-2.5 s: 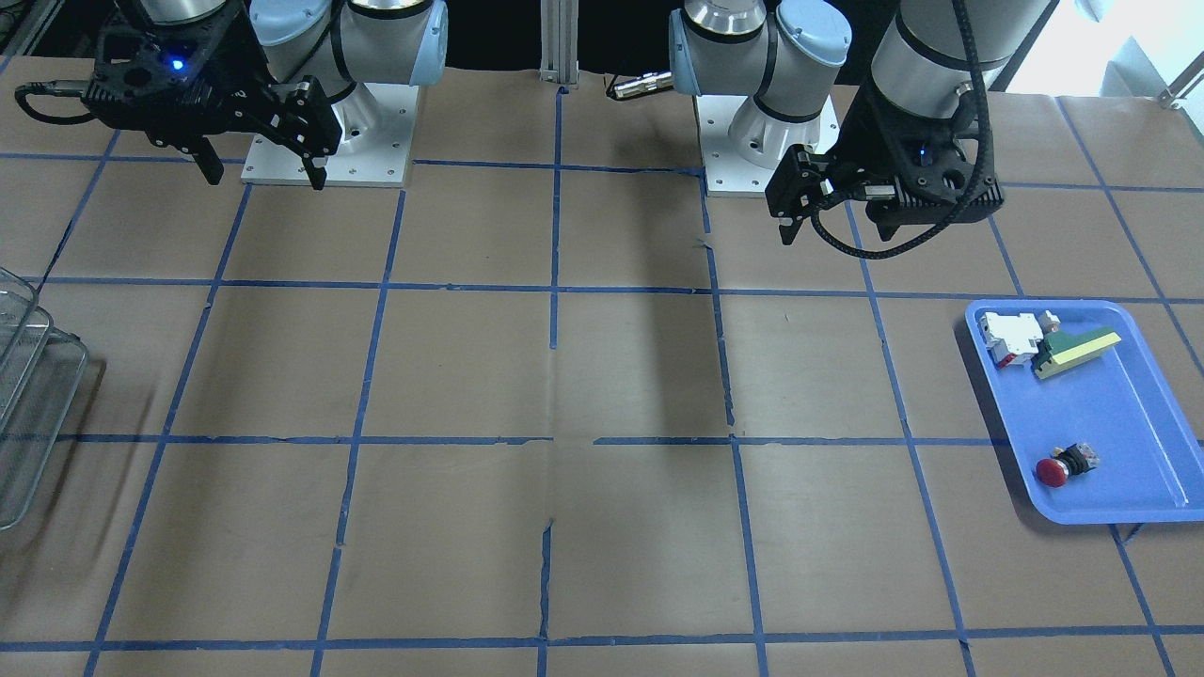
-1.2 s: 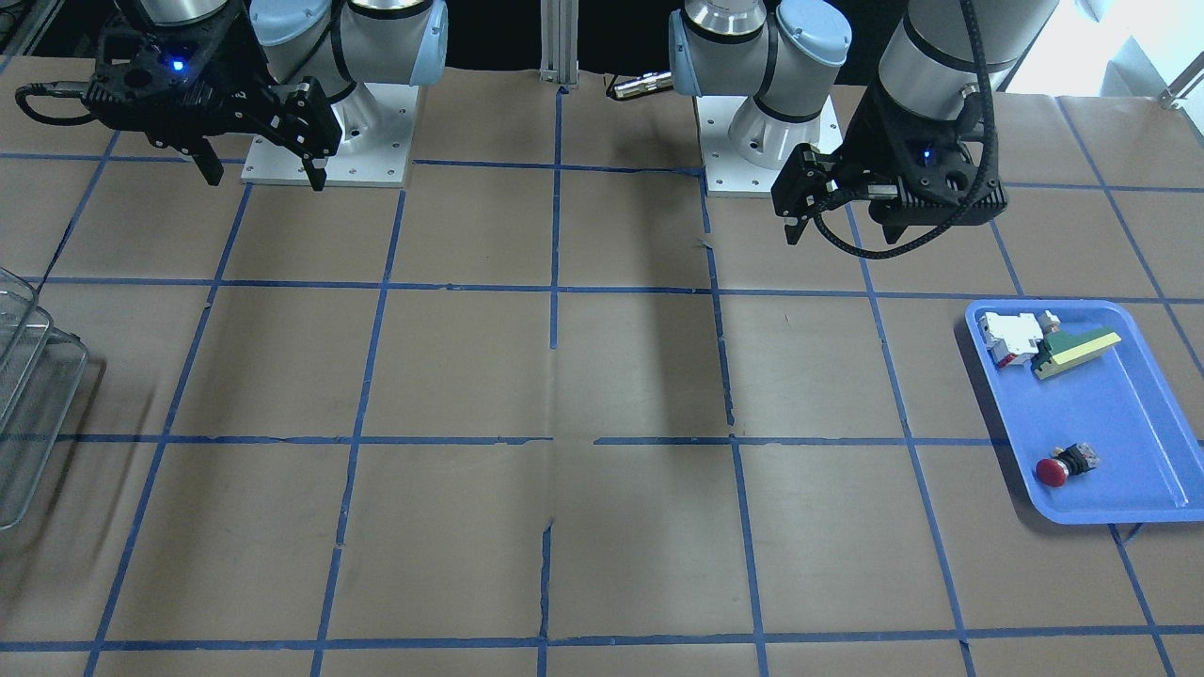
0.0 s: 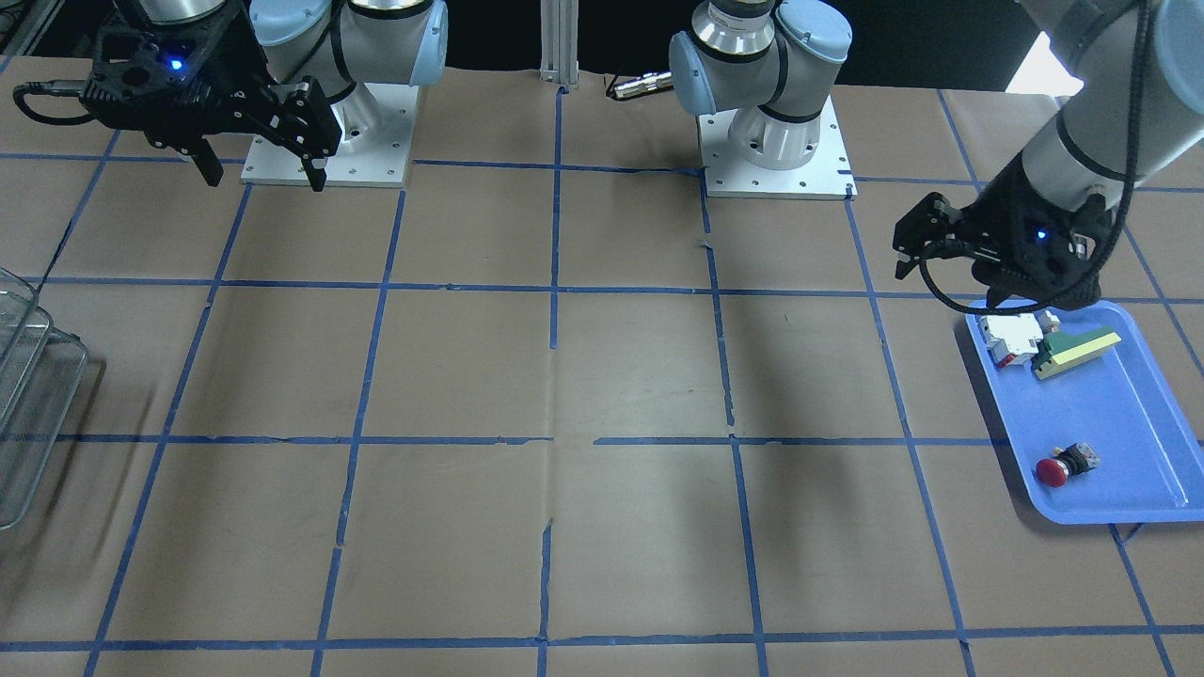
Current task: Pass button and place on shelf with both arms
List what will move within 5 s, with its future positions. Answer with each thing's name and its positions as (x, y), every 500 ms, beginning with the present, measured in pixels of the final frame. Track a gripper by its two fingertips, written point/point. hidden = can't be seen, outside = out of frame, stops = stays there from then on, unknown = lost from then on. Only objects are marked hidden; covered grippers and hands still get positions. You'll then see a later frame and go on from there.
red push button: (1067, 464) (1067, 464) (1067, 464) (1067, 464) (1067, 464) (1067, 464) (1052, 458) (984, 427) (915, 397) (841, 363) (744, 312)
robot's left gripper: (986, 300)/(904, 274) (1080, 368)/(1005, 333) (1145, 433)/(1081, 383) (1140, 468)/(1083, 413) (1117, 472)/(1065, 418) (1103, 472)/(1056, 422) (1091, 469)/(1059, 435) (1099, 459)/(1076, 436) (1057, 426)/(1036, 399) (857, 371)/(846, 341) (691, 285)/(690, 258)
robot's right gripper: (315, 186)/(221, 180) (315, 186)/(219, 180) (315, 186)/(220, 179) (316, 185)/(220, 179) (316, 185)/(221, 179) (316, 184)/(221, 177) (311, 187)/(216, 180) (310, 189)/(215, 181) (347, 189)/(264, 177) (430, 205)/(374, 184) (440, 240)/(417, 195)

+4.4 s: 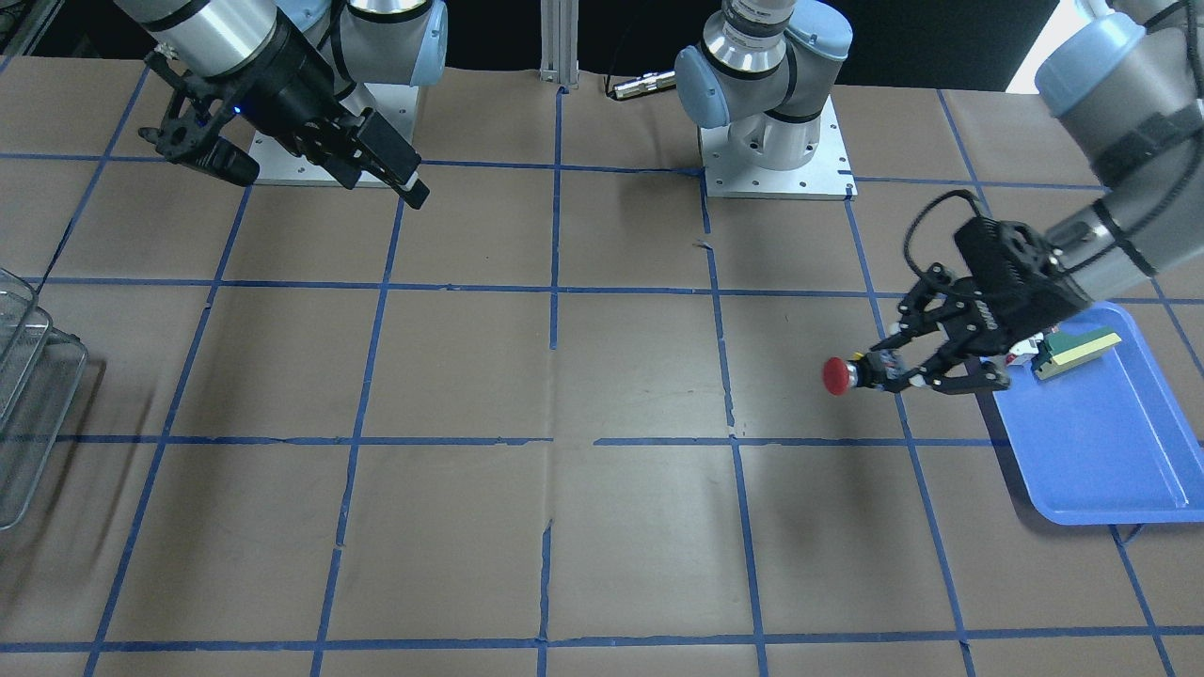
red push button: (860, 372) (762, 321) (664, 270) (590, 234) stops
robot's left gripper: (897, 387)/(883, 357) (715, 297)/(713, 269) (629, 249)/(627, 220) (617, 256)/(608, 226) stops
robot's right gripper: (417, 200)/(355, 182) (443, 236)/(414, 195) (448, 253)/(442, 197) (467, 252)/(470, 192) (494, 244)/(496, 183) (490, 282)/(490, 215) (523, 284)/(520, 216) (543, 271)/(536, 204) (552, 268)/(543, 202) (566, 273)/(555, 208) (568, 273)/(558, 208)

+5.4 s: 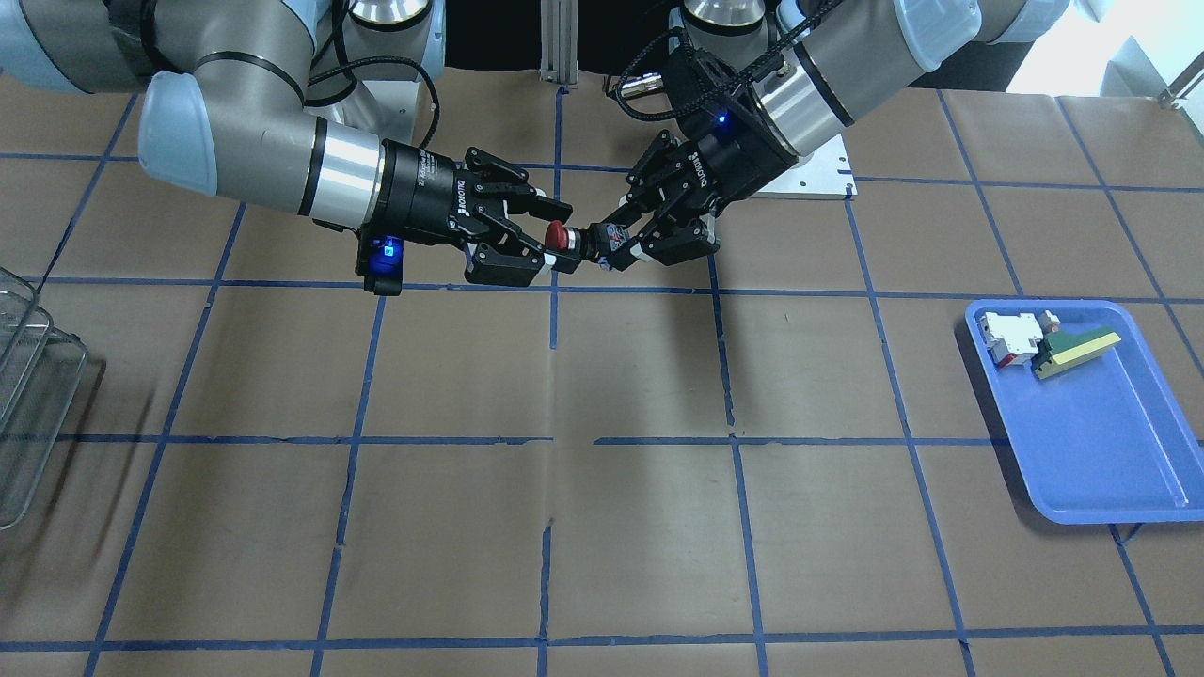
red push button: (587, 241) (587, 236) (565, 247) (541, 260) (517, 273) (306, 300) hidden hidden hidden hidden hidden
robot's left gripper: (611, 263)/(604, 234) (611, 263)/(604, 234) (614, 267)/(605, 229) (647, 279)/(626, 210) (782, 329)/(738, 259) (865, 364)/(804, 299) (858, 362)/(783, 305) (876, 278)/(787, 254) (916, 249)/(826, 249) (916, 225)/(825, 227) (902, 217)/(813, 217)
robot's right gripper: (573, 268)/(564, 212) (581, 252)/(576, 221) (580, 249)/(576, 220) (571, 255)/(568, 226) (523, 280)/(518, 255) (336, 307)/(320, 290) (47, 269)/(15, 259) outside outside outside outside

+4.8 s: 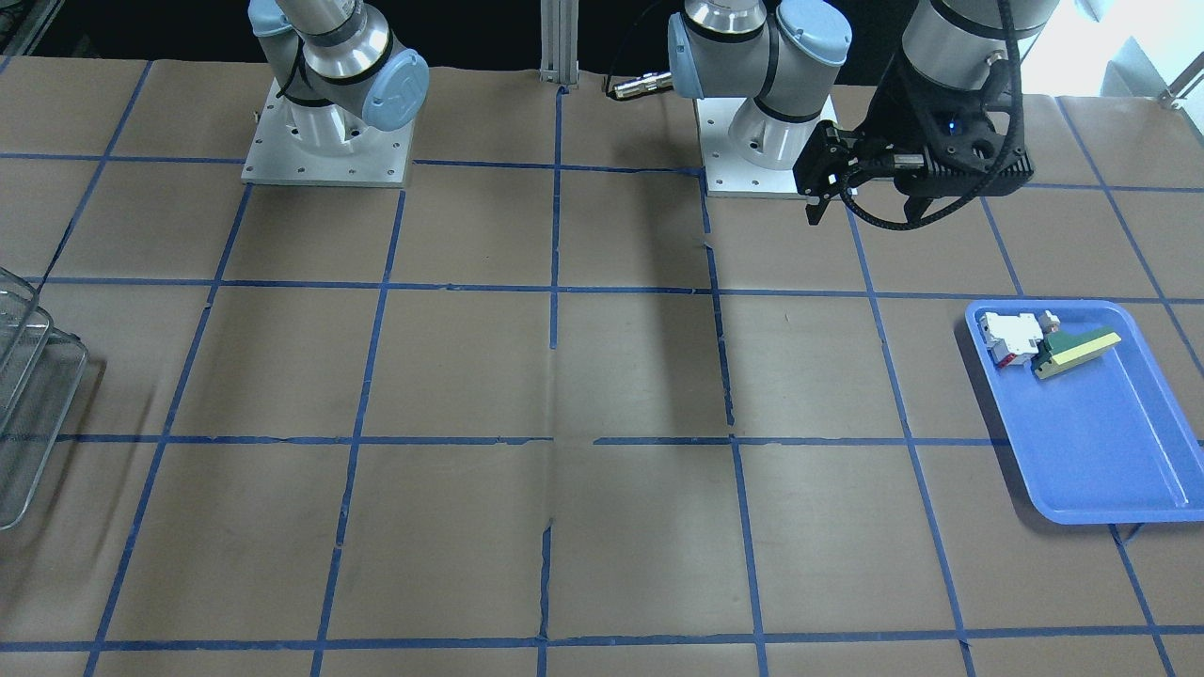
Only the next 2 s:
robot's right gripper: outside outside (22, 215)/outside (261, 192)/(169, 183) (336, 154)/(247, 144)

